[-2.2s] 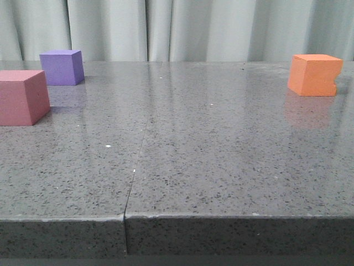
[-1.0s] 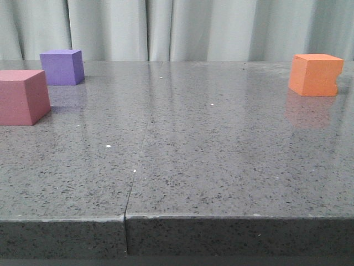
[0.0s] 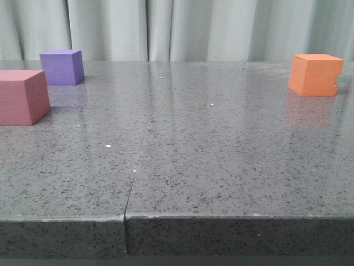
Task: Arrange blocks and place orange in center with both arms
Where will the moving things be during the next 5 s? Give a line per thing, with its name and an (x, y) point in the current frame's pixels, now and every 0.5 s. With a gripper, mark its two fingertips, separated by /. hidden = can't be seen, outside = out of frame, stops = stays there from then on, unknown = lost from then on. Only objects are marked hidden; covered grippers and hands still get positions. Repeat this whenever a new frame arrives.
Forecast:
orange block: (315, 75) (315, 75) (315, 75) (315, 75) (315, 75) (317, 75) (314, 69) (279, 50) (206, 56) (189, 78) (186, 79)
right gripper: outside outside outside outside (296, 48)/(345, 55) (296, 65)/(342, 67) (291, 76)/(334, 75) (255, 56)/(297, 57) (182, 62)/(223, 66) (165, 82)/(205, 89) (158, 61)/(202, 73)

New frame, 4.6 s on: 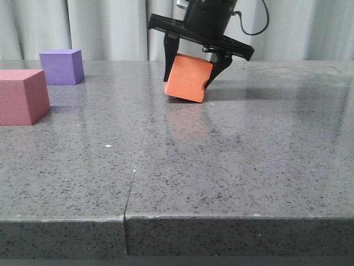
right gripper: (165, 82)/(205, 89) (156, 55)/(201, 69) (151, 39)/(199, 57) outside outside outside outside outside outside outside outside

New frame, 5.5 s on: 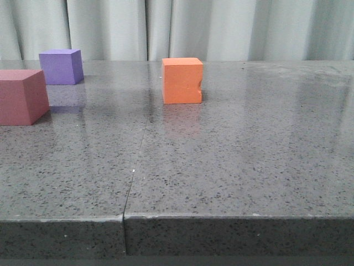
orange block: (183, 80) (183, 80) (183, 80) (182, 78) (180, 67) (146, 30) (76, 24) (40, 59) (42, 74) (44, 77) (44, 78)
left gripper: outside outside (196, 76)/(197, 69) (196, 78)/(195, 70) (193, 68)/(188, 61) outside outside (60, 54)/(18, 50) (61, 69)/(22, 65) (65, 75)/(20, 71) outside

